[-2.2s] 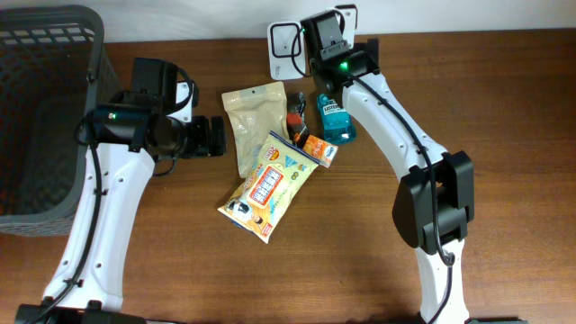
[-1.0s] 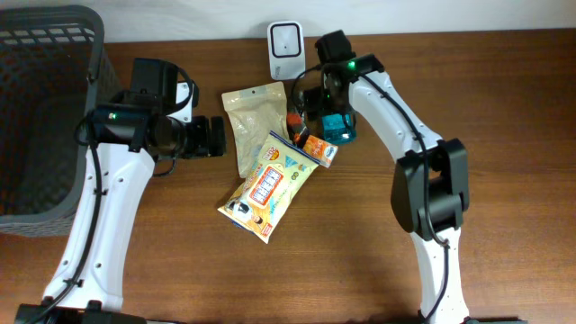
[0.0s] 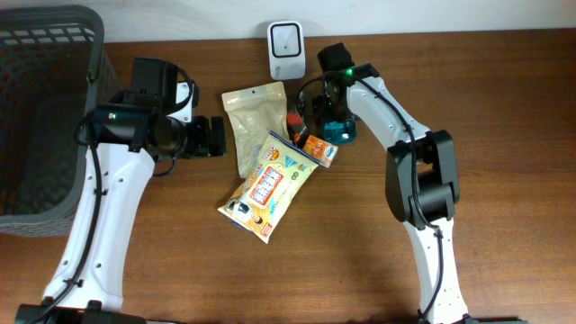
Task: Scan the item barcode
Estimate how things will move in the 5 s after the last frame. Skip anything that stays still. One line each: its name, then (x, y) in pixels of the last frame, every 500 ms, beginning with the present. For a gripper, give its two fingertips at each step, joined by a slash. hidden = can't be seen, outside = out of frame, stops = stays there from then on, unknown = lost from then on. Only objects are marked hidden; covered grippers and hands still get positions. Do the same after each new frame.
teal mouthwash bottle: (334, 117) (333, 110) (331, 97) (295, 51) (351, 56) (478, 94) (535, 151) (570, 184) stops
right gripper: (319, 115)/(349, 112) (318, 107)/(347, 104) (317, 94)/(346, 92) (283, 53)/(310, 50) (339, 54)/(366, 55) (443, 59)/(470, 68) outside outside (349, 86)/(356, 68) (314, 119)/(325, 109) (289, 144)/(302, 140)

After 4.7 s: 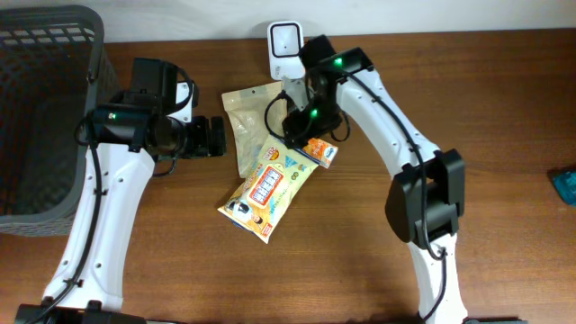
yellow snack bag: (269, 186) (269, 186) (269, 188) (275, 181) (275, 181) (282, 180) (290, 178) (291, 108) (292, 38) (426, 65) (528, 105)
right gripper: (290, 140)/(304, 137) (288, 146)/(301, 143) (293, 150)/(301, 147) (351, 115)/(385, 112) (257, 147)/(311, 157) (269, 158)/(303, 164) (281, 169)/(295, 171) (281, 105)/(294, 105) (281, 41)/(293, 40) (424, 55)/(435, 58) (509, 63)/(520, 68)

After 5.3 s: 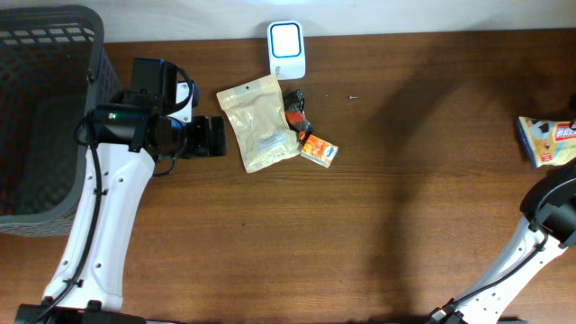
red and black packet: (297, 115) (297, 115) (297, 115) (297, 115) (297, 115) (290, 88) (280, 45) (278, 23) (317, 23) (408, 57) (472, 133)
right gripper: outside (441, 68)/(450, 54) (358, 97)/(369, 94) (291, 120)/(307, 123) (292, 122)/(304, 122) (288, 97)/(297, 95) (279, 56)/(288, 54) (275, 36)/(284, 35) (313, 35)/(322, 33) (433, 51)/(443, 55) (514, 104)/(529, 115)

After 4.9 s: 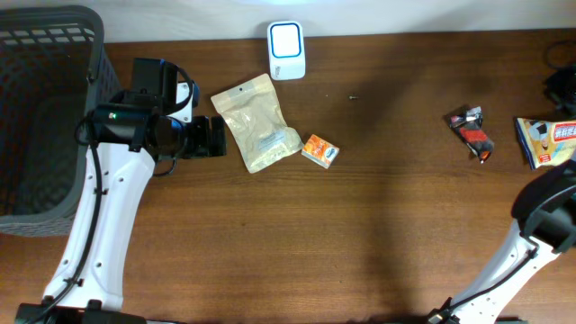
red and black packet: (472, 133) (475, 132) (484, 130) (494, 141) (517, 163) stops
beige pouch: (256, 123) (256, 123) (256, 123) (256, 123) (256, 123) (256, 123) (258, 122) (271, 123) (290, 134) (288, 135) (277, 137)
small orange tissue pack: (320, 151) (320, 151) (320, 151) (320, 151) (320, 151) (320, 151) (320, 151) (326, 152) (337, 155) stops
right gripper: (551, 92)/(565, 106) (467, 121)/(482, 127) (492, 116)/(506, 126) (481, 130)/(491, 133) (460, 124)/(469, 121) (317, 112)/(328, 100) (262, 125)/(280, 124) (277, 138)/(291, 136) (287, 145)/(304, 142) (281, 142)/(301, 139) (278, 147)/(291, 145)

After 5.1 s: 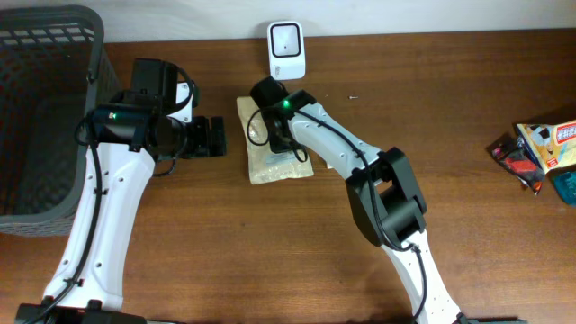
beige pouch: (275, 138) (278, 140) (275, 143) (275, 143) (282, 119) (286, 60) (323, 37) (483, 93) (564, 151) (558, 170) (558, 173)
right gripper: (277, 148)/(289, 147) (277, 146)/(292, 144) (269, 151)/(284, 148) (271, 147)/(281, 145) (277, 121)/(288, 120) (286, 62)/(294, 62) (324, 38)/(331, 41) outside (520, 88)/(551, 110) (427, 111)/(462, 137) (351, 135)/(385, 166)

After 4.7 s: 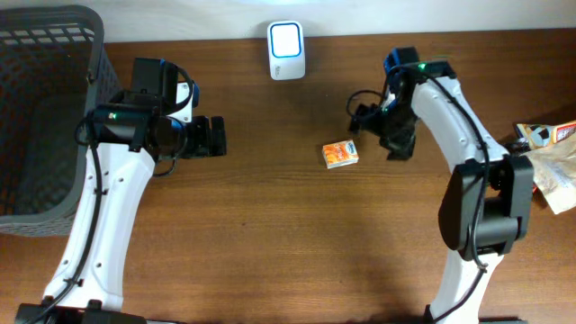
small orange tissue pack: (339, 154) (339, 154) (339, 153) (337, 150) (327, 131) (320, 119) (320, 119) (321, 117) (319, 109) (304, 101) (306, 43)
right gripper: (356, 128)/(396, 157) (347, 140)/(377, 173) (339, 148)/(360, 180) (337, 145)/(353, 170) (338, 119)/(346, 131) (339, 102)/(346, 108) (328, 105)/(337, 116) (321, 108)/(330, 121) (324, 101)/(328, 110) (307, 94)/(313, 101) (305, 44)/(313, 45)

